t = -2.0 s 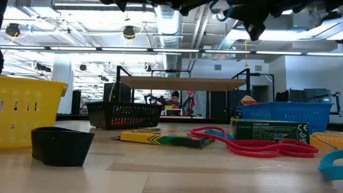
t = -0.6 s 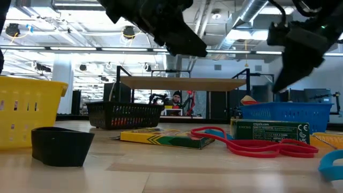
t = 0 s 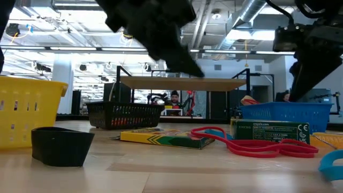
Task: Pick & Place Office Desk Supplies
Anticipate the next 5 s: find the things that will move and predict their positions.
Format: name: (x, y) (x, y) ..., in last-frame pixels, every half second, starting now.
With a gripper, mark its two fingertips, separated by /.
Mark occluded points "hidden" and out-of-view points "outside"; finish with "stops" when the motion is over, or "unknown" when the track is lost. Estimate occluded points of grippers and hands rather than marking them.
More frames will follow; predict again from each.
yellow and green crayon box: (167, 138) (167, 138) (169, 138) (175, 138) (168, 137) (162, 136) (162, 136) (162, 136) (162, 137) (159, 138) (159, 138)
thick dark green crayon box: (270, 132) (270, 132) (272, 133) (281, 135) stops
small blue rubber band: (219, 135) (219, 135) (220, 135) (223, 136) (219, 135) (214, 133) (214, 133) (214, 133) (214, 133) (213, 123) (223, 76)
thin red rubber band: (252, 142) (252, 142) (254, 142) (260, 144) (259, 143) (257, 143) (257, 143) (257, 143) (259, 143) (264, 145) (266, 147)
robot's left gripper: (203, 79)/(198, 73) (207, 118)/(199, 116) (220, 125)/(209, 127) (222, 139)/(215, 141) (213, 113)/(212, 113) (212, 111)/(200, 120) (211, 112)/(203, 116) (213, 118)/(209, 120) (216, 135)/(211, 138) (206, 143)/(206, 143) (231, 63)/(231, 63)
robot's right gripper: (294, 98)/(291, 101) (279, 91)/(277, 97) (269, 87)/(269, 95) (269, 81)/(267, 91) (269, 80)/(267, 90) (269, 71)/(267, 84) (269, 71)/(267, 84) (269, 70)/(267, 83) (268, 69)/(266, 83) (268, 69)/(266, 83) (249, 56)/(248, 70)

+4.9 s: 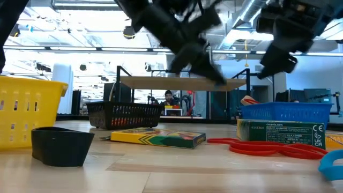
small blue rubber band: (221, 84) (231, 45) (236, 46) (257, 76) (273, 93) hidden hidden hidden hidden hidden hidden
thin red rubber band: (266, 147) (266, 147) (266, 147) (266, 147) (266, 147) (266, 147) (266, 147) (266, 147) (267, 147) (267, 147) (262, 140)
robot's left gripper: (227, 83)/(227, 83) (233, 39)/(233, 39) (244, 18)/(245, 18) (223, 48)/(221, 50) (203, 77)/(197, 75) (223, 95)/(216, 93) (245, 114)/(240, 112) (242, 115)/(240, 113) (225, 133)/(221, 134) (220, 142)/(215, 146) (212, 154)/(211, 154)
robot's right gripper: (260, 64)/(258, 78) (234, 34)/(232, 51) (235, 45)/(234, 48) (264, 85)/(264, 85) (280, 90)/(277, 93) (254, 67)/(251, 76) (240, 58)/(240, 68) (240, 56)/(241, 68) (246, 47)/(245, 63) stops

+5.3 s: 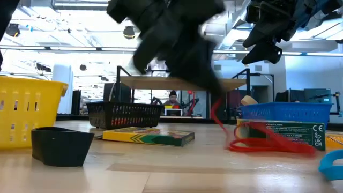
thin red rubber band: (255, 129) (242, 81) (234, 52) (230, 39) (226, 27) (233, 38) (240, 37) (237, 28) (238, 19) (244, 18) (244, 23)
robot's left gripper: (225, 99)/(225, 99) (223, 23)/(223, 23) (224, 19)/(224, 19) (228, 2)/(228, 2) (223, 8)/(223, 8) (222, 12)/(222, 12) (223, 4)/(223, 4) outside outside outside outside
robot's right gripper: (244, 47)/(243, 63) (246, 34)/(243, 53) (240, 27)/(238, 47) (230, 24)/(226, 45) (225, 3)/(218, 27) (229, 4)/(221, 29) (228, 16)/(222, 38) (226, 10)/(220, 32) (229, 3)/(221, 27) outside/(216, 24) (210, 20)/(204, 43)

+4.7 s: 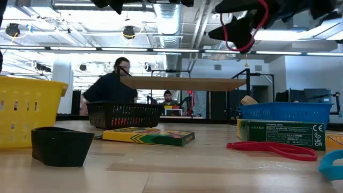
thin red rubber band: (244, 23) (244, 24) (244, 26) (244, 28) (241, 29) (241, 26) (258, 73) (269, 90) (275, 86) (281, 81) (287, 86)
robot's left gripper: outside outside outside outside outside outside outside (218, 25)/(217, 18) (203, 53)/(201, 47) (200, 57)/(199, 51) (200, 56)/(199, 50)
robot's right gripper: (217, 12)/(210, 36) (210, 22)/(205, 40) (211, 31)/(211, 32) (213, 34)/(213, 34) (213, 43)/(213, 43) (235, 39)/(235, 39) (245, 52)/(245, 52) (262, 55)/(262, 55) (266, 51)/(266, 51) (269, 59)/(269, 59) (273, 66)/(273, 66)

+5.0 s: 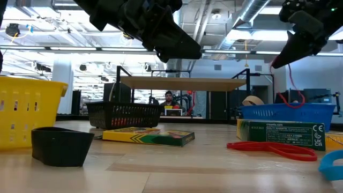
thin red rubber band: (287, 86) (287, 83) (283, 68) (283, 59) (274, 78) (278, 85) hidden hidden hidden hidden hidden
blue plastic basket: (288, 117) (288, 117) (285, 116) (279, 117) stops
robot's left gripper: (200, 56)/(199, 50) (200, 55)/(199, 49) (200, 56)/(199, 50) (201, 56)/(199, 50) (201, 56)/(199, 50) (201, 55)/(200, 49) (208, 40)/(207, 33) (213, 2)/outside (211, 45)/(213, 33) (230, 100)/(232, 92) (225, 102)/(226, 94)
robot's right gripper: (273, 66)/(273, 66) (273, 51)/(273, 51) (264, 27)/(264, 27) (263, 25)/(263, 25) (262, 52)/(262, 52) (268, 61)/(268, 62) (267, 60)/(268, 62) (254, 40)/(254, 44) (250, 41)/(250, 46) (254, 52)/(255, 56) (255, 56)/(256, 59)

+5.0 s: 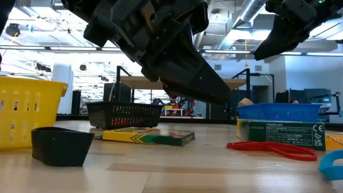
large red rubber band: (273, 150) (273, 150) (273, 150) (273, 150) (273, 150) (273, 150) (273, 150) (273, 150) (267, 146) (259, 140) (252, 135)
robot's left gripper: (225, 102)/(226, 94) (222, 114)/(223, 108) (228, 136)/(229, 131) (245, 133)/(248, 127) (244, 133)/(247, 128) (242, 135)/(244, 131) (240, 145)/(242, 142) (240, 146)/(240, 144) (240, 155)/(238, 157) (240, 163)/(239, 164) (235, 127)/(235, 127)

